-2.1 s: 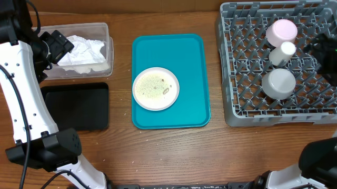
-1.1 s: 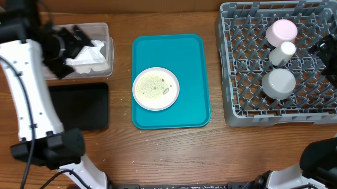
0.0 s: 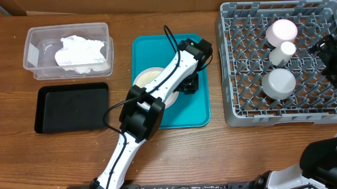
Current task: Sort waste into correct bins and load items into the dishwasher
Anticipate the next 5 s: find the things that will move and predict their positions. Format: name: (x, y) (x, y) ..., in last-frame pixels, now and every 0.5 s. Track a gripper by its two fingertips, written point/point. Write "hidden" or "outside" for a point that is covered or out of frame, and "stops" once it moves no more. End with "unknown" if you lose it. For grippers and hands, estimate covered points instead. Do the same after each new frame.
pale pink plate: (156, 89) (156, 89) (154, 89) (149, 87) (139, 81) (117, 77) (87, 79) (77, 88) (72, 93) (81, 86) (82, 80)
robot's left gripper: (174, 92)/(184, 93) (174, 92)/(180, 92) (176, 94)/(176, 94) (169, 92)/(169, 92) (165, 88)/(166, 88) (139, 72)/(139, 72) (109, 71)/(109, 71) (88, 73)/(88, 73) (80, 69)/(80, 69) (83, 62)/(83, 62) (80, 56)/(80, 56)

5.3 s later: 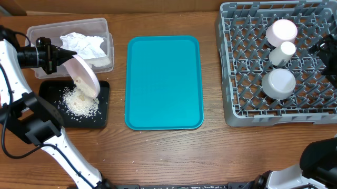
pale pink plate: (82, 76) (74, 79) (71, 87) (71, 92) (77, 88) (81, 87) (105, 86) (150, 84) (170, 80) stops
robot's left gripper: (76, 54)/(76, 53) (68, 57)/(68, 57) (71, 68)/(71, 68) (70, 70)/(70, 70) (68, 68)/(67, 68) (65, 69)/(65, 69) (103, 65)/(103, 65) (165, 72)/(165, 72) (181, 75)/(185, 75) (153, 68)/(164, 68) (82, 60)/(107, 48)
robot's right gripper: (309, 53)/(328, 76) (309, 53)/(328, 76) (309, 53)/(328, 76) (309, 53)/(328, 76) (309, 53)/(328, 76) (309, 53)/(328, 76) (309, 53)/(328, 76) (309, 53)/(328, 75) (309, 53)/(328, 76) (309, 52)/(328, 75) (296, 21)/(308, 44)

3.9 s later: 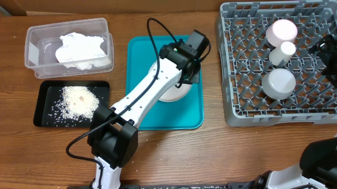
pale pink plate: (170, 80) (171, 81) (171, 81) (172, 81) (172, 81) (172, 81) (172, 79) (174, 73) (231, 20) (264, 7) (261, 11)
robot's left gripper: (182, 76)/(186, 76) (158, 71)/(169, 71) (87, 58)/(113, 47) (68, 64)/(92, 49) stops
robot's right gripper: (309, 53)/(328, 75) (309, 53)/(328, 76) (304, 23)/(316, 47) (200, 56)/(217, 59) (190, 74)/(200, 75) (191, 82)/(199, 83) (195, 86)/(196, 86) (199, 73)/(199, 73) (263, 24)/(263, 24) (303, 11)/(303, 11) (288, 18)/(288, 18)

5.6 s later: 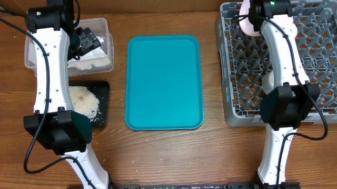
pale pink plate: (255, 14) (254, 16) (252, 22) (251, 23) (251, 23) (251, 23) (248, 22) (246, 22) (250, 22) stops
robot's right gripper: (281, 19)/(281, 19) (282, 21)/(282, 21) (261, 21)/(271, 22) (242, 14)/(275, 19) (286, 10)/(289, 11) (283, 14)/(283, 14) (259, 15)/(259, 15) (261, 13)/(261, 13) (265, 30)/(266, 31) (245, 58)/(246, 58) (231, 99)/(262, 100)

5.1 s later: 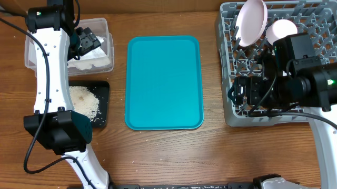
robot's left gripper: (69, 64)/(93, 49) (69, 64)/(93, 49) (69, 64)/(93, 49) (69, 64)/(93, 49) (69, 64)/(93, 49) (69, 64)/(93, 49) (69, 64)/(93, 49) (69, 64)/(93, 49) (69, 64)/(93, 49) (69, 64)/(93, 49) (69, 66)/(97, 58)
robot's right gripper: (230, 99)/(261, 100) (229, 98)/(259, 99) (228, 94)/(257, 90) (221, 115)/(245, 107) (220, 120)/(243, 108) (225, 116)/(250, 104) (244, 107)/(272, 103) (249, 106)/(277, 106) stops

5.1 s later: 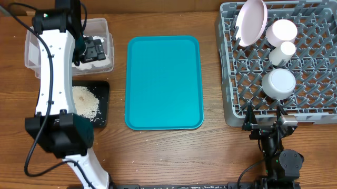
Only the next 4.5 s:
robot's left gripper: (70, 66)/(98, 59) (72, 83)/(101, 78) (82, 115)/(108, 109) (84, 122)/(110, 115) (83, 121)/(109, 114) (79, 114)/(108, 109) (88, 112)/(117, 111) stops

